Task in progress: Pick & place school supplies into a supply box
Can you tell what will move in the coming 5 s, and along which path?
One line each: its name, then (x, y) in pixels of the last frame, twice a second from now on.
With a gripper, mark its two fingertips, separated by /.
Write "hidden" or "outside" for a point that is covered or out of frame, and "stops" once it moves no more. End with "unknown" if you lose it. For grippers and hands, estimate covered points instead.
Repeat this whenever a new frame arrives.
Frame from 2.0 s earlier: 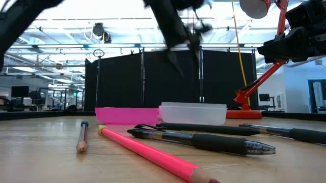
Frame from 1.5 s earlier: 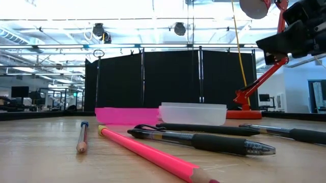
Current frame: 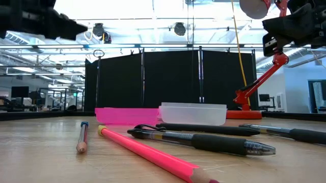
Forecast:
clear pen with black grip: (288, 134) (288, 134) (288, 134) (288, 134) (288, 134) (288, 134) (288, 134) (288, 134) (285, 133) (274, 117) (237, 57)
robot's left gripper: (87, 27)/(87, 27) (70, 20)/(70, 20) (71, 39)/(70, 39) (80, 51)/(80, 51) (81, 53)/(80, 52) (81, 53)/(80, 51) (81, 50)/(80, 49) (81, 53)/(79, 51) (81, 50)/(80, 49) stops
robot's right gripper: (262, 22)/(262, 22) (251, 35)/(251, 35) (250, 42)/(250, 42) (240, 27)/(240, 27) outside (288, 61)/(291, 62) (285, 107)/(313, 108) (300, 167)/(323, 165) (316, 175)/(320, 174) (296, 134)/(299, 135) (242, 43)/(244, 46)

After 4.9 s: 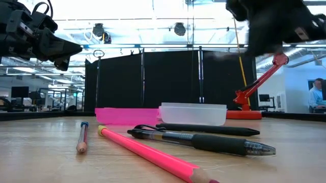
clear pen with black grip: (247, 54) (201, 69) (195, 100) hidden hidden hidden hidden hidden hidden hidden hidden
solid black pen: (208, 129) (208, 129) (208, 129) (208, 129) (208, 129) (208, 129) (208, 129) (208, 129) (209, 129) (207, 130) (203, 113)
robot's right gripper: (248, 48)/(251, 50) (194, 66)/(196, 67) (187, 110)/(189, 110) (184, 109)/(191, 111) (187, 65)/(194, 70) (198, 35)/(198, 35) (178, 72)/(178, 72) (209, 80)/(211, 82) (210, 121)/(220, 126) (231, 173)/(239, 168) (232, 163)/(233, 162)

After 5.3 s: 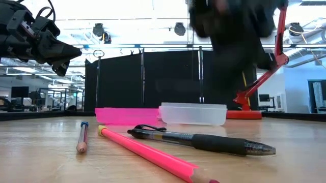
solid black pen: (201, 87) (199, 94) (198, 100) hidden hidden hidden hidden hidden hidden hidden hidden
robot's left gripper: (81, 53)/(79, 51) (81, 53)/(79, 51) (81, 53)/(79, 51) (80, 52)/(78, 50) (80, 52)/(78, 50) (83, 48)/(81, 45) (87, 49)/(86, 47) (87, 69)/(87, 68) (95, 47)/(95, 45) (115, 31)/(115, 30) (134, 56)/(130, 56)
robot's right gripper: (210, 90)/(211, 92) (195, 39)/(196, 40) (190, 98)/(191, 99) (184, 116)/(187, 117) (178, 90)/(185, 95) (194, 33)/(195, 35) (223, 26)/(223, 26) (241, 31)/(241, 31) (245, 27)/(245, 27) (248, 23)/(248, 23) (248, 21)/(248, 21)

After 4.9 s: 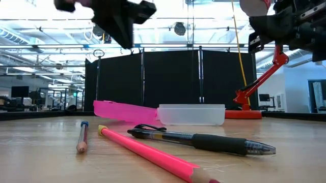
pencil with blue end cap: (83, 137) (83, 137) (83, 137) (83, 137) (83, 137) (85, 136) (113, 109) (156, 65) (186, 45) (181, 87) hidden
robot's left gripper: (132, 47)/(128, 47) (126, 76)/(121, 77) (104, 98)/(83, 99) (93, 119)/(67, 122) (95, 127)/(78, 129) (89, 130)/(85, 130) (92, 98)/(89, 98) (154, 48)/(152, 49) (182, 52)/(181, 53) (183, 85)/(182, 86) (180, 103)/(179, 104)
robot's right gripper: (248, 18)/(248, 18) (248, 28)/(248, 28) (248, 29)/(248, 29) (248, 29)/(248, 29) (248, 32)/(248, 32) (248, 33)/(248, 33) (247, 32)/(247, 32) (247, 33)/(247, 33) (247, 38)/(247, 38) (247, 35)/(247, 35) (243, 41)/(243, 41)

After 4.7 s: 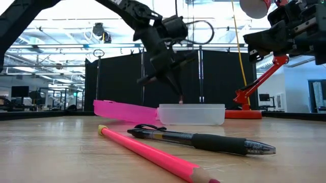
pink pencil: (157, 156) (157, 156) (157, 156) (157, 156) (157, 156) (157, 156) (157, 156) (157, 156) (152, 156) (138, 158) (114, 159)
robot's left gripper: (182, 94)/(182, 94) (179, 107)/(178, 108) (184, 104)/(176, 108) (192, 94)/(180, 100) (191, 87)/(180, 94) (182, 31)/(175, 38) (126, 45)/(123, 45) (125, 96)/(110, 99) (128, 118)/(93, 122) (118, 140)/(91, 145) (105, 143)/(99, 144)
robot's right gripper: (243, 37)/(243, 37) (243, 41)/(243, 41) (243, 41)/(243, 41) (243, 41)/(243, 41) (243, 39)/(243, 39) (243, 39)/(243, 39) (243, 38)/(243, 38) (243, 40)/(243, 40) (243, 45)/(243, 45) stops

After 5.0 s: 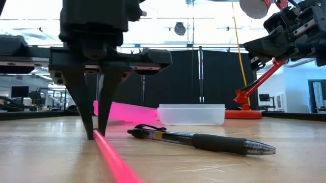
pink pencil: (114, 159) (125, 85) (185, 69) (178, 105) hidden hidden hidden hidden hidden hidden hidden
robot's left gripper: (105, 143)/(99, 144) (132, 79)/(129, 80) (179, 67)/(178, 68) (178, 102)/(178, 102) (184, 99)/(177, 103) (139, 74)/(138, 74) (114, 37)/(114, 37) (95, 8)/(95, 8) (79, 2)/(79, 2) (79, 11)/(79, 11) (88, 35)/(87, 35)
robot's right gripper: (243, 45)/(243, 45) (243, 46)/(243, 46) (244, 53)/(244, 53) (245, 56)/(245, 56) (245, 56)/(245, 56) (245, 55)/(245, 55) (239, 59)/(239, 59) (239, 67)/(239, 67) (238, 68)/(238, 68) stops

